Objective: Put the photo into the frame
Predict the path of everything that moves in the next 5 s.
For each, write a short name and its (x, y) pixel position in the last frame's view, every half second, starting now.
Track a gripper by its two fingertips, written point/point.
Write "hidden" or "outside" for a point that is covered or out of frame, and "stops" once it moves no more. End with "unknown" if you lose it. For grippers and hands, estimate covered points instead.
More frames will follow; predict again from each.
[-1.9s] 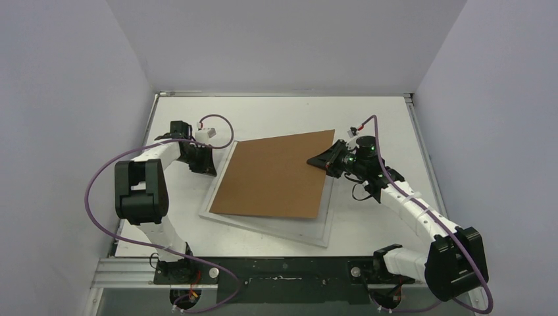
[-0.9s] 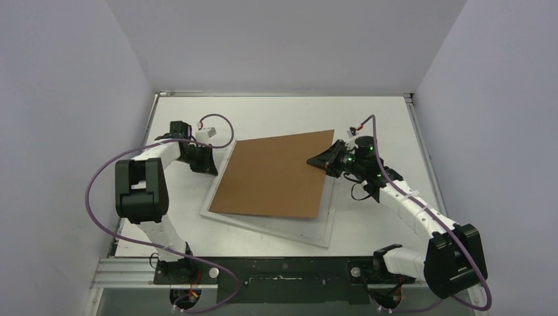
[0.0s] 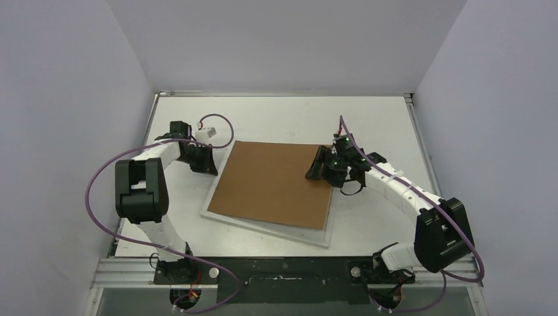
robot's right gripper: (307, 176)/(321, 182) (305, 179)/(329, 183) (305, 178)/(330, 179) (305, 176)/(330, 177) (311, 180)/(335, 182) (321, 168)/(346, 172) (319, 190)/(341, 194) (312, 190)/(334, 194) stops

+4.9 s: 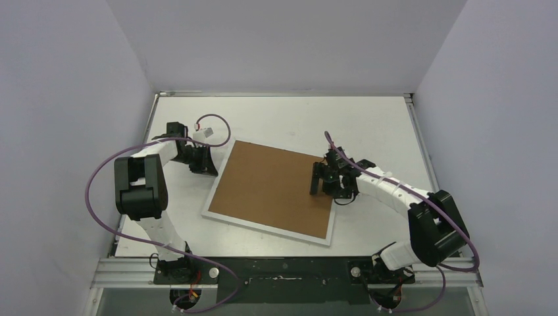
robot's right gripper: (311, 193)/(334, 196) (309, 193)/(332, 196) (309, 196)/(331, 198) (308, 200)/(331, 198) (295, 201)/(318, 198) (304, 204)/(318, 203) (308, 215)/(320, 213) (309, 215)/(321, 213) (307, 215)/(319, 213) (292, 219)/(302, 216) (292, 219)/(301, 216)

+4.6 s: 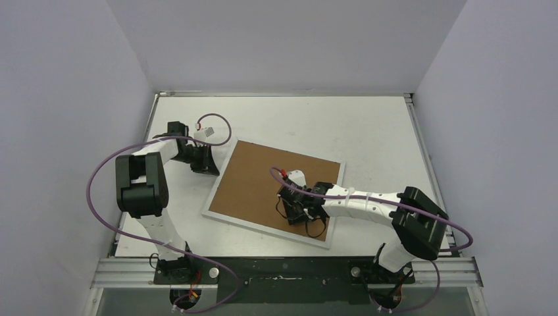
robot's right gripper: (292, 219)/(302, 216) (292, 218)/(301, 216) (270, 208)/(279, 205) (261, 211)/(274, 205) (317, 183)/(335, 188) (320, 207)/(335, 214) (318, 209)/(332, 216) (318, 209)/(331, 215) (318, 207)/(330, 213) stops

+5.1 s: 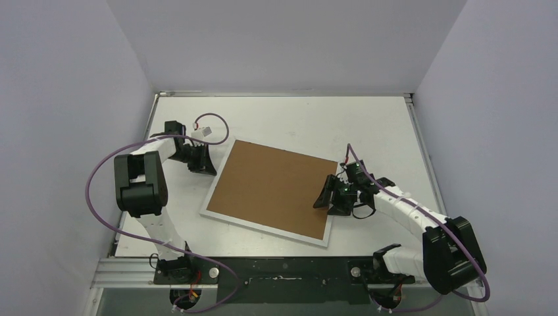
robot's left gripper: (216, 173)/(217, 173) (215, 172)/(216, 172) (215, 172)/(216, 172) (215, 172)/(216, 172) (215, 173)/(215, 173) (215, 173)/(215, 173) (215, 173)/(215, 173) (215, 173)/(215, 173) (215, 173)/(215, 173) (213, 169)/(214, 169) (217, 162)/(218, 162)
robot's right gripper: (314, 207)/(327, 213) (312, 207)/(325, 212) (310, 209)/(325, 211) (308, 199)/(325, 202) (314, 204)/(329, 211) (313, 205)/(328, 212) (311, 205)/(324, 211) (308, 209)/(322, 214) (309, 196)/(324, 201) (323, 168)/(337, 175) (323, 168)/(336, 177)

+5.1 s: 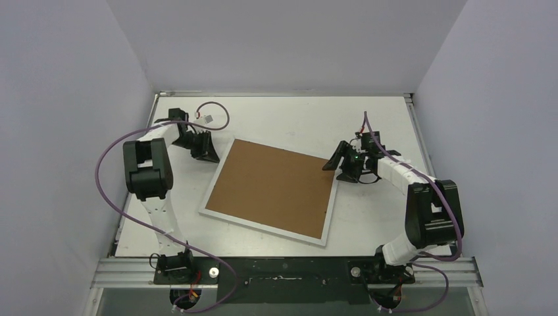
robot's left gripper: (218, 161)/(220, 160) (221, 159)/(223, 158) (222, 159)/(223, 159) (222, 159)/(223, 159) (222, 159)/(223, 159) (222, 159)/(223, 159) (222, 159)/(223, 159) (222, 159)/(223, 159) (221, 159)/(223, 159) (202, 175)/(213, 180) (208, 209)/(213, 225)
robot's right gripper: (324, 168)/(337, 177) (327, 167)/(339, 175) (327, 167)/(338, 176) (326, 166)/(338, 175) (325, 165)/(336, 174) (324, 165)/(334, 173) (322, 166)/(333, 173) (315, 167)/(327, 172) (311, 156)/(327, 163) (308, 133)/(328, 138) (306, 138)/(325, 144)

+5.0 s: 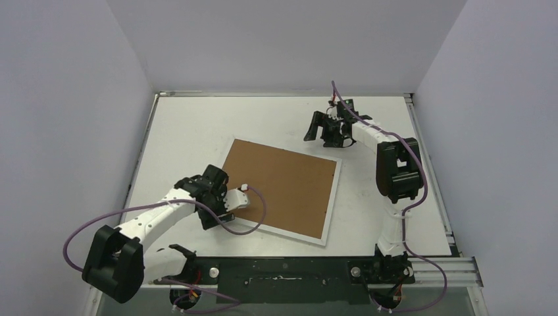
brown backing board: (274, 186) (275, 179) (271, 177) (264, 175) (264, 175) (267, 173) (276, 162) stops
white picture frame: (274, 186) (275, 180) (271, 178) (264, 176) (264, 176) (267, 173) (276, 163) stops
robot's left gripper: (208, 208)/(212, 225) (202, 182)/(210, 197) (209, 134)/(221, 145) (211, 125)/(224, 133) (194, 177)/(204, 180) (210, 164)/(219, 165) (220, 153)/(228, 153) (219, 166)/(227, 164) (223, 173)/(229, 172) stops
robot's right gripper: (305, 139)/(324, 145) (308, 148)/(325, 156) (315, 173)/(331, 184) (310, 182)/(327, 193) (308, 182)/(326, 191) (303, 194)/(321, 201) (302, 198)/(322, 205) (298, 197)/(315, 205) (293, 203)/(311, 211) stops

